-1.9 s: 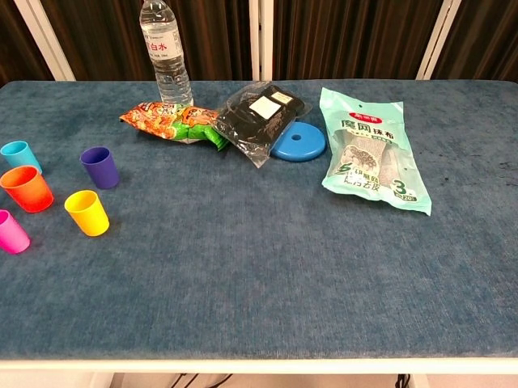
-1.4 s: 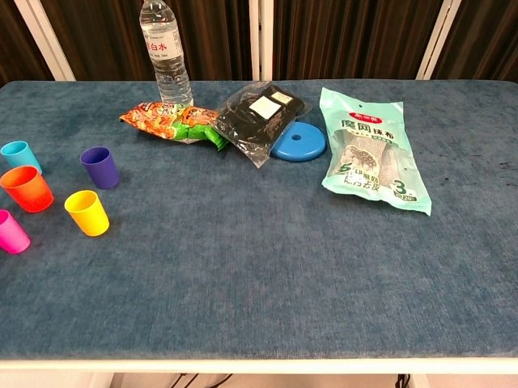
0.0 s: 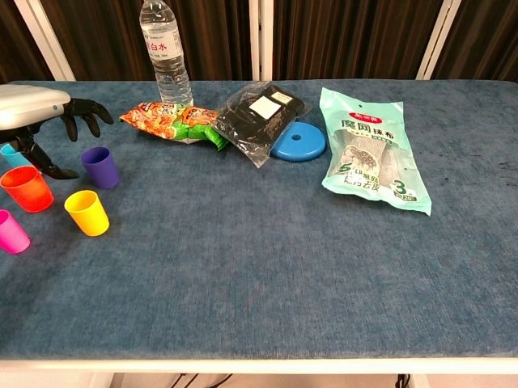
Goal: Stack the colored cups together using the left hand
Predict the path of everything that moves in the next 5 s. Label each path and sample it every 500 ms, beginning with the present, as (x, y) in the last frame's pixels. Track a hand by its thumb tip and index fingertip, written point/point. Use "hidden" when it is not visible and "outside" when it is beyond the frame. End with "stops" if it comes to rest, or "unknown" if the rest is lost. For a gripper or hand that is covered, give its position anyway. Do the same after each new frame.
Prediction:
dark purple cup: (100, 167) (100, 167) (100, 167) (93, 155) (49, 150) (11, 157) (18, 174) (25, 188) (25, 188) hidden hidden
left robot hand: (78, 175)/(112, 123) (90, 178)/(115, 142) (94, 177)/(114, 152) (91, 165)/(104, 142) (44, 161)/(57, 135) (4, 169)/(17, 143) (9, 175)/(28, 140) (32, 181)/(64, 132) (74, 205)/(112, 155) (89, 227)/(121, 185) (87, 228)/(105, 201)

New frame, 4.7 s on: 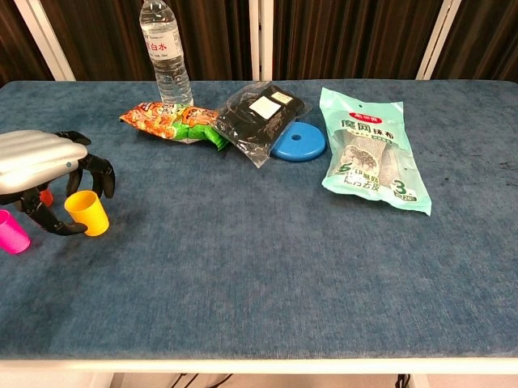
yellow cup: (87, 213) (85, 213) (50, 151) (20, 155) (6, 162) (24, 187) stops
light blue cup: hidden hidden (22, 160) (22, 160) (22, 160) (22, 160) (22, 160) (22, 160) (22, 160) (22, 160) (26, 133)
left robot hand: (87, 228)/(109, 196) (87, 229)/(102, 204) (57, 168)/(66, 141) (24, 169)/(32, 144) (8, 175)/(16, 151) (7, 164)/(33, 119) (9, 145)/(27, 102) (15, 159)/(31, 127) (21, 165)/(31, 142) (25, 165)/(29, 148) (32, 139)/(34, 119)

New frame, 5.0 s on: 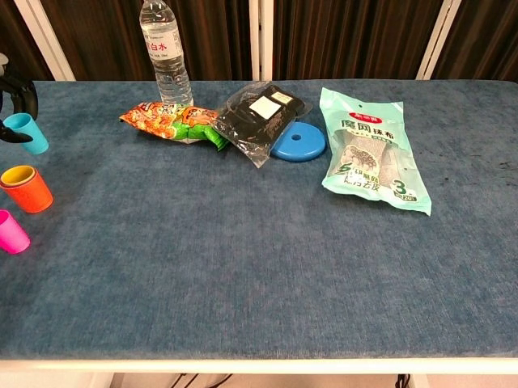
light blue cup: (26, 133) (5, 141) (3, 154) (17, 179) (22, 185) stops
pink cup: (9, 231) (9, 231) (9, 231) (9, 231) (9, 231) (9, 231) (9, 231) (7, 233) (3, 204) (1, 176) (3, 162)
left robot hand: (32, 139)/(34, 119) (5, 148)/(8, 124) (5, 163)/(9, 140) (10, 170)/(32, 137) (2, 160)/(34, 117) (0, 212)/(15, 167) (0, 247)/(19, 205) (5, 251)/(23, 217) (2, 217)/(8, 185) (2, 184)/(2, 158) (8, 171)/(7, 150)

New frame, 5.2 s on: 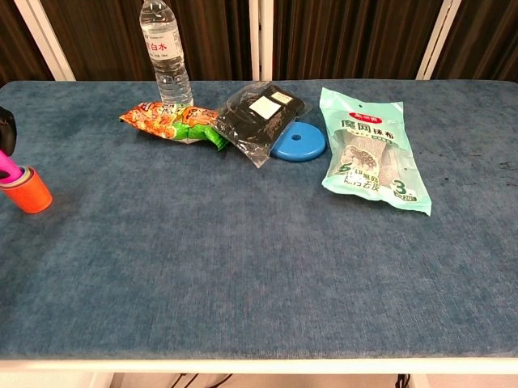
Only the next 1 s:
pink cup: (3, 165) (17, 181) (20, 184)
left robot hand: (10, 175)/(9, 155) (2, 157)/(20, 109) outside

